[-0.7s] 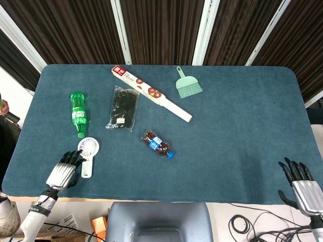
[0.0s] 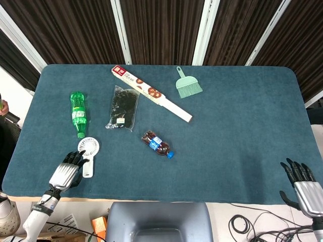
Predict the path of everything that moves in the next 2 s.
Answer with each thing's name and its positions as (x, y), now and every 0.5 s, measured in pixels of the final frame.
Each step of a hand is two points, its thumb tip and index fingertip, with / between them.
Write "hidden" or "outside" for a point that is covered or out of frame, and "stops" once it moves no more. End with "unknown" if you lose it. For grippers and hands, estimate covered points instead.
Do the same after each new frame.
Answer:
left robot hand: (81, 174)/(89, 160) (81, 173)/(89, 159) (81, 173)/(90, 159) (81, 171)/(89, 157) (77, 173)/(85, 154)
human hand: (3, 101)/(1, 112) (1, 103)/(1, 114) (1, 106)/(1, 118) stops

